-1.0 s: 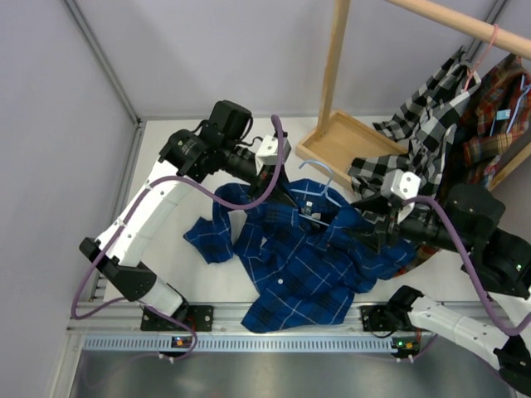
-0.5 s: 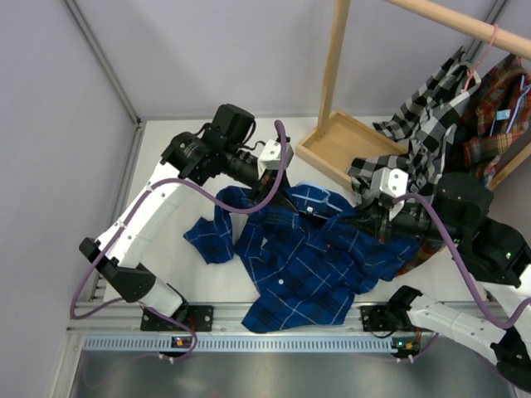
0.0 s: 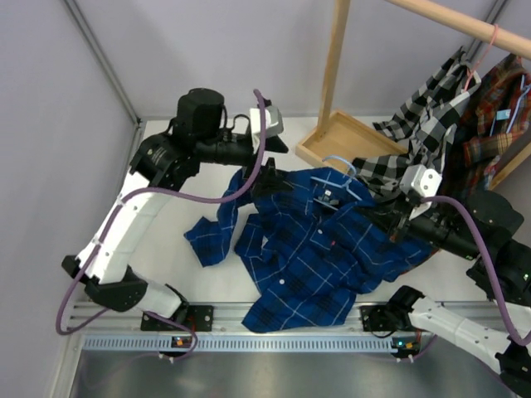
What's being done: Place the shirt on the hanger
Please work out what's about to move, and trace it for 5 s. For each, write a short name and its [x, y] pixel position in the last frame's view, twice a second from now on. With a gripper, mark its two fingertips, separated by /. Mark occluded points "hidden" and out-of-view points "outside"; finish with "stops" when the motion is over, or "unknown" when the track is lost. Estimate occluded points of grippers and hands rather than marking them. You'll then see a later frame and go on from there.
blue plaid shirt: [309, 245] [324, 196] [380, 160] [398, 155] [409, 155] [405, 157] [377, 167] [362, 153] [360, 146] stops
light blue hanger: [335, 191] [375, 112] [461, 81] [491, 80] [502, 83] [489, 79] [417, 58] [390, 42] stops
robot's left gripper: [287, 152]/[293, 187] [145, 166]/[182, 173] [175, 203]/[208, 206] [177, 204]/[210, 208] [182, 205]/[214, 210] [185, 206]/[217, 211] [186, 206]/[217, 212] [189, 207]/[220, 214] [193, 208]/[223, 216] stops
robot's right gripper: [352, 203]/[353, 202] [375, 141]/[376, 141] [445, 113]/[446, 113] [470, 108]/[471, 108] [487, 113]/[488, 114] [476, 112]/[477, 113] [399, 81]/[400, 81] [377, 48]/[378, 49] [387, 52]/[388, 53] [378, 54]/[379, 54] [369, 55]/[370, 56]

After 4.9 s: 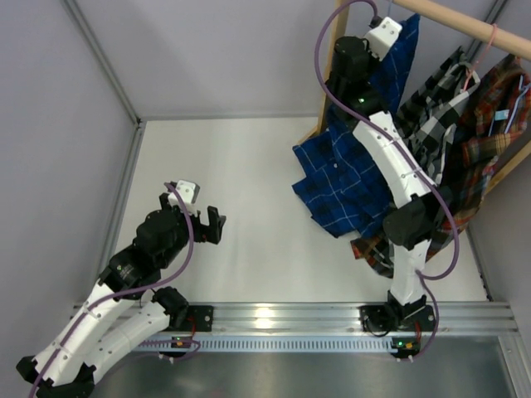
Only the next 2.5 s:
light blue hanger: [388, 42] [389, 47] [387, 52] stops
robot's left gripper: [194, 208]/[224, 217] [194, 208]/[224, 216] [176, 205]/[208, 207] [168, 205]/[200, 203] [157, 208]/[189, 203] [162, 210]/[194, 206]
robot's right gripper: [370, 55]/[370, 56] [359, 62]/[390, 80] [383, 73]/[423, 85] [392, 163]/[431, 159] [391, 205]/[428, 203] [396, 208]/[435, 209]

